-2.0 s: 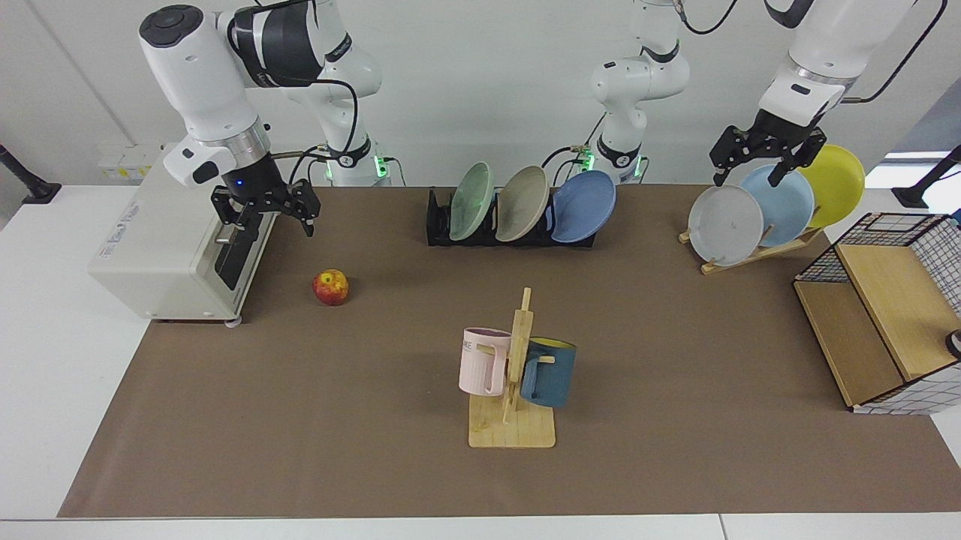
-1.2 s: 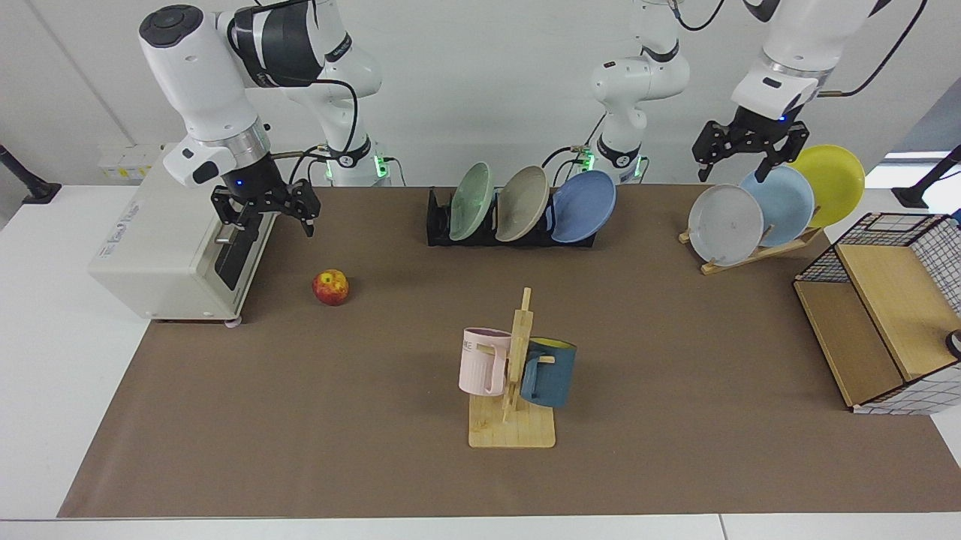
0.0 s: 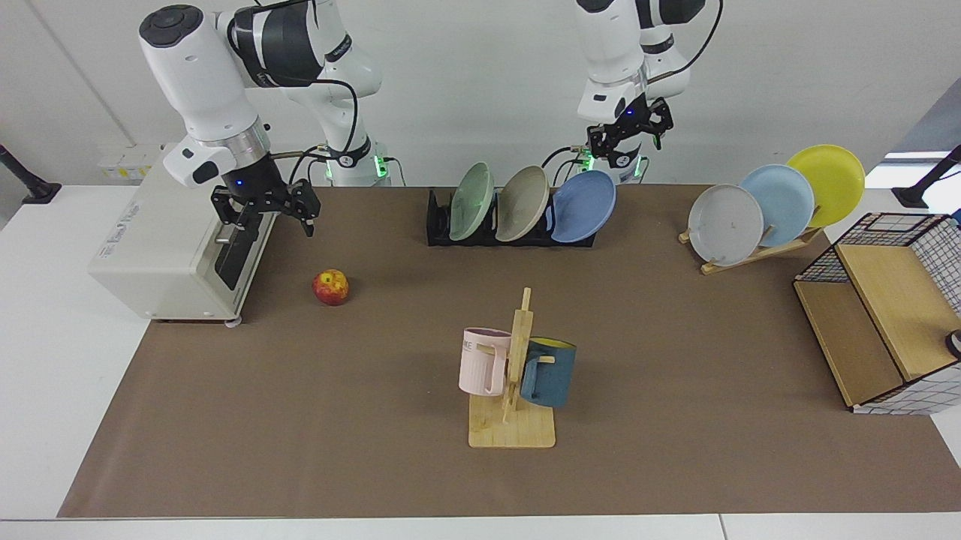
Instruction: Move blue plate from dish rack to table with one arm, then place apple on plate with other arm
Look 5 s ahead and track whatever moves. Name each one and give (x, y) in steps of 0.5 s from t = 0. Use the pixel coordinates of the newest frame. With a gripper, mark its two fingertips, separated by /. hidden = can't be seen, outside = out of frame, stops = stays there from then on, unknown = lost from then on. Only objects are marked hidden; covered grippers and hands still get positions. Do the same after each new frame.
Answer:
blue plate: (580, 207) (580, 207) (580, 207) (580, 207) (580, 207) (580, 207) (580, 208) (591, 208) (621, 201) (633, 213) (586, 257)
red apple: (330, 287) (330, 287) (330, 287) (330, 287) (330, 287) (330, 287) (330, 287) (331, 287) (331, 287) (324, 282) (305, 271)
robot's left gripper: (598, 180)/(638, 165) (601, 194)/(640, 180) (594, 201)/(632, 190) (590, 203)/(627, 193) (596, 206)/(629, 197) (603, 207)/(627, 200) (614, 205)/(620, 204) (620, 199)/(623, 199) (655, 165)/(658, 164) (687, 196)/(690, 194) (631, 247)/(633, 246)
robot's right gripper: (259, 239)/(310, 235) (259, 239)/(310, 235) (259, 239)/(310, 235) (259, 239)/(310, 235) (257, 239)/(308, 235) (281, 269)/(327, 266) (311, 299)/(352, 298) (317, 302)/(355, 301) (322, 298)/(352, 298) (317, 296)/(348, 296) (289, 284)/(325, 283)

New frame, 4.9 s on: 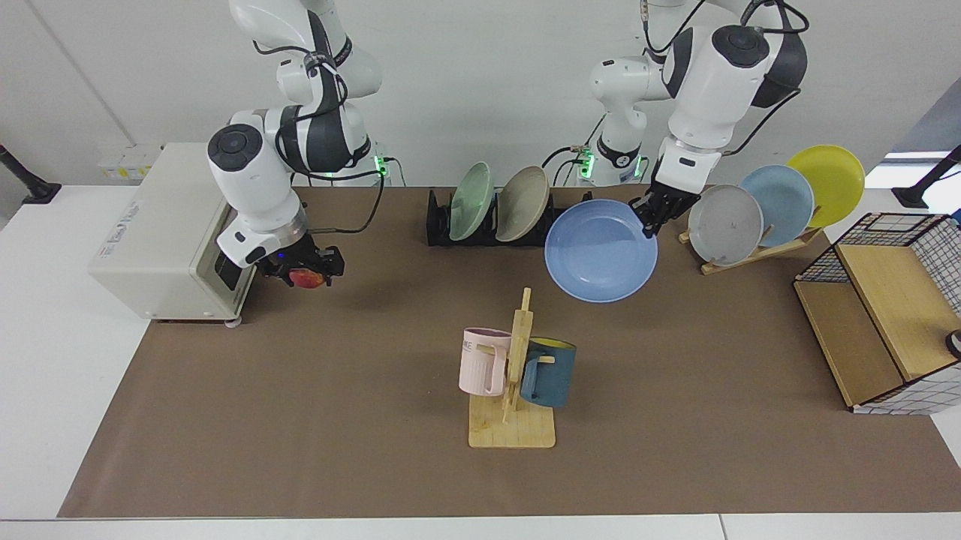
blue plate: (601, 251) (531, 280) (515, 279) stops
red apple: (306, 272) (299, 270) (299, 270) (299, 270) (299, 270) (299, 270) (315, 268) (372, 262) (423, 255) (484, 256) (505, 265)
robot's left gripper: (647, 236)/(650, 235) (568, 272)/(570, 272) (554, 271)/(557, 270) (546, 278)/(548, 278) (548, 276)/(556, 276) (575, 261)/(615, 258) (657, 215)/(704, 212) (701, 199)/(749, 197) (689, 199)/(738, 199) (696, 210)/(745, 208) (702, 212)/(751, 209)
robot's right gripper: (295, 286)/(330, 285) (286, 284)/(323, 283) (286, 284)/(323, 283) (286, 284)/(323, 283) (286, 284)/(323, 283) (287, 284)/(324, 283) (291, 284)/(328, 282) (346, 280)/(382, 277) (427, 266)/(460, 266) (492, 266)/(523, 266) (489, 280)/(519, 281)

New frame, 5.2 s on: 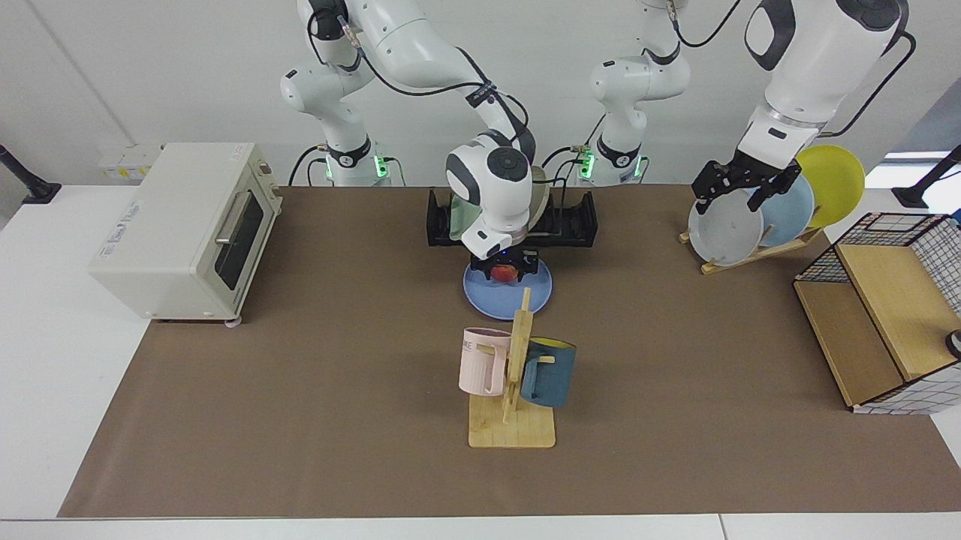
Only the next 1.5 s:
robot's right gripper: (488, 279)/(520, 281) (488, 272)/(528, 273) (383, 276)/(432, 273) (260, 262)/(312, 256)

